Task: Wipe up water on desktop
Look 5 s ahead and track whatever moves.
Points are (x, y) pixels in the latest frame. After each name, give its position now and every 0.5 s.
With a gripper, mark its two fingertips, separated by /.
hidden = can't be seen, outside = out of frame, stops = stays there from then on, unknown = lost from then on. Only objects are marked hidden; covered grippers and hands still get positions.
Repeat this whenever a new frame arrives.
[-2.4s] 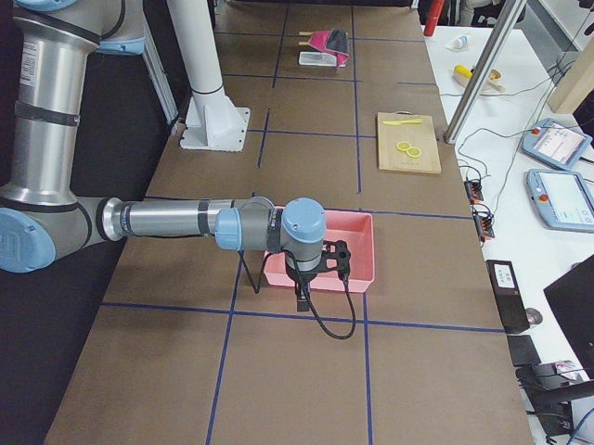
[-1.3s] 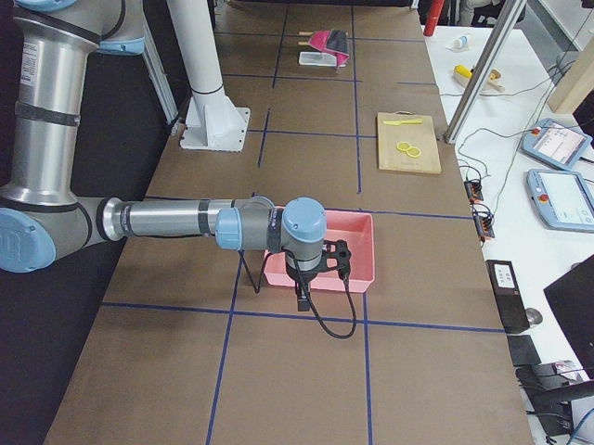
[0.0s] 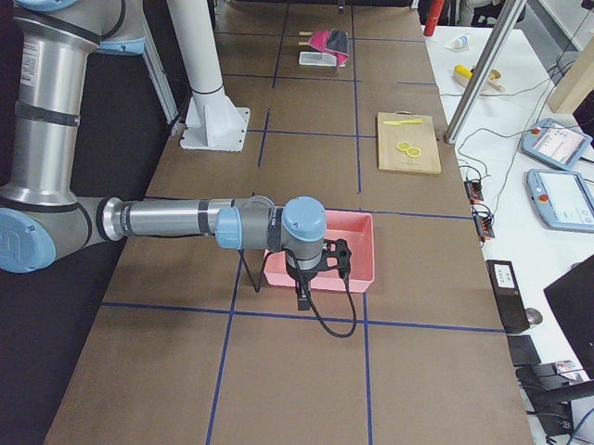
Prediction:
pink and grey cloth: (331, 44) (331, 44) (331, 44) (331, 44) (331, 44) (331, 44) (331, 43) (336, 43) (341, 45) (340, 57) (336, 66)
robot's left gripper: (341, 10)/(339, 17) (334, 26)/(335, 33) (332, 30)/(333, 37) (331, 33)/(332, 39) (331, 36)/(332, 38) (332, 35)/(332, 36) (332, 33)/(332, 33) (336, 32)/(336, 32) (342, 35)/(343, 35) (339, 48)/(340, 48) (336, 50)/(337, 50)
robot's right gripper: (301, 272)/(303, 304) (300, 272)/(302, 304) (300, 273)/(302, 305) (300, 273)/(302, 305) (300, 273)/(302, 305) (300, 272)/(302, 304) (302, 269)/(304, 300) (311, 251)/(320, 281) (328, 209)/(348, 231) (339, 164)/(361, 179) (331, 121)/(353, 131)

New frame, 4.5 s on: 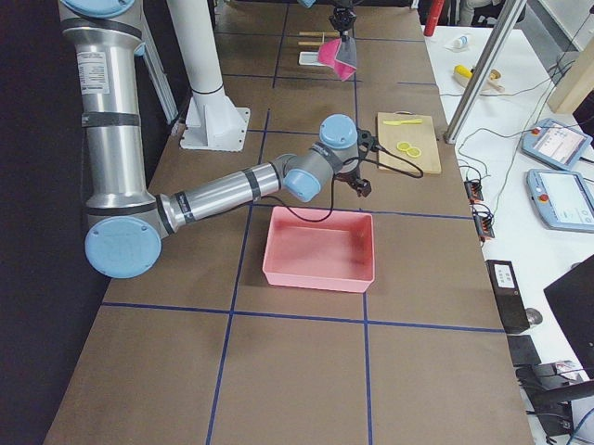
pink and grey cloth: (340, 57) (336, 66) (332, 75) (329, 83) (325, 87) (322, 90) (322, 89) (322, 89) (322, 93) (324, 104) (326, 120)
robot's left gripper: (340, 47)/(340, 47) (336, 50)/(337, 50) (333, 54)/(334, 54) (328, 63)/(329, 63) (323, 70)/(324, 70) (322, 73)/(323, 73) (322, 73)/(323, 73) (321, 72)/(323, 72) (311, 69)/(331, 65) (314, 65)/(330, 62) (316, 55)/(323, 61)
robot's right gripper: (339, 167)/(361, 182) (332, 122)/(354, 133) (318, 98)/(339, 107) (312, 89)/(332, 97) (309, 83)/(329, 91) (308, 83)/(328, 90) (315, 88)/(323, 91) (318, 90)/(320, 90) (319, 90)/(320, 90) (319, 104)/(320, 104) (322, 123)/(323, 124)

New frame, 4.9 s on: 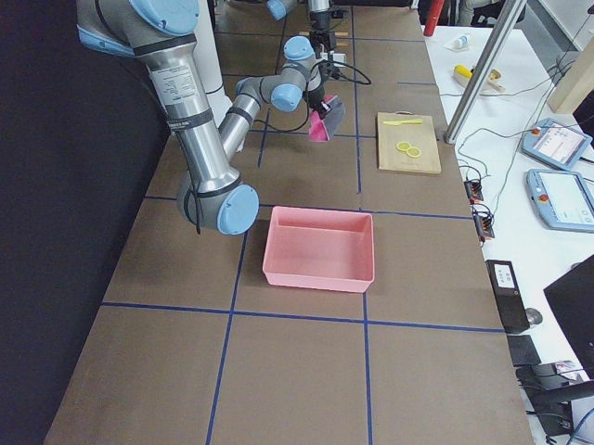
pink and grey cloth: (326, 119) (327, 126) (327, 133) (326, 145) (322, 160) (319, 176) (317, 170) (316, 153) (316, 137) (315, 157) (315, 181)
robot's left gripper: (317, 59)/(326, 63) (316, 36)/(315, 47) (326, 12)/(321, 23) outside/(326, 4) stops
robot's right gripper: (321, 120)/(323, 121) (322, 128)/(323, 129) (322, 131)/(323, 132) (322, 136)/(322, 137) (310, 147)/(310, 148) (308, 173)/(308, 174) (308, 182)/(309, 183) (311, 158)/(311, 159) (313, 131)/(313, 132) (311, 149)/(311, 150) (311, 181)/(311, 181)

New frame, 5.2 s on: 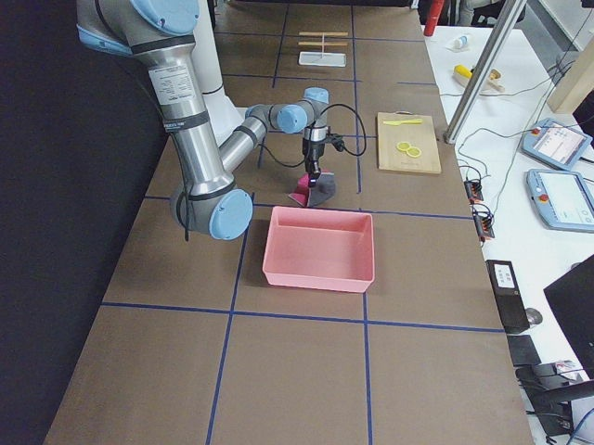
pink and grey cloth: (315, 189) (319, 173) (324, 157) (327, 156) (327, 172) (325, 193) (316, 226) (310, 248) (309, 253) stops
robot's right gripper: (310, 186)/(311, 186) (315, 170)/(315, 171) (321, 146)/(321, 147) (328, 143)/(328, 144) (324, 163)/(324, 164) (312, 210)/(312, 211) (310, 222)/(311, 226) (309, 214)/(313, 232) (308, 213)/(313, 238) (295, 253)/(300, 283) (284, 278)/(284, 311)

